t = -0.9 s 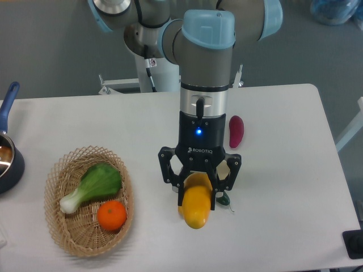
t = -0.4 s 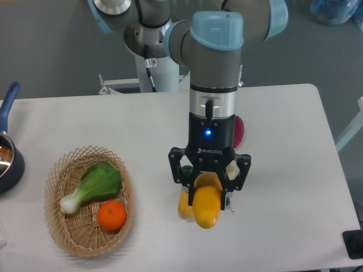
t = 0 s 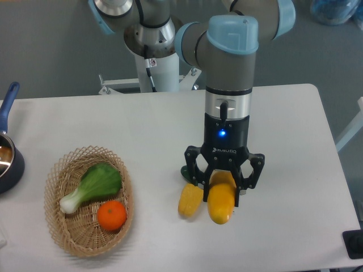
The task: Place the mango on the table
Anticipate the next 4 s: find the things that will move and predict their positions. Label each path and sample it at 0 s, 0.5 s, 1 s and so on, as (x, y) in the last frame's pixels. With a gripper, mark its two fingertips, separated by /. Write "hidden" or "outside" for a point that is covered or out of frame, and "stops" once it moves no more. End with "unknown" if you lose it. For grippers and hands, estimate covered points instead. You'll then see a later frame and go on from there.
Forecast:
yellow mango: (222, 197) (232, 198) (241, 192) (245, 194) (243, 209) (241, 223) (242, 225) stops
gripper: (230, 204)/(214, 201) (237, 206)/(224, 202) (248, 192)/(238, 186) (257, 210)/(246, 205) (254, 229)/(243, 224) (248, 232)/(236, 226) (253, 236)/(228, 221) (273, 228)/(238, 213) (321, 170)/(276, 164)

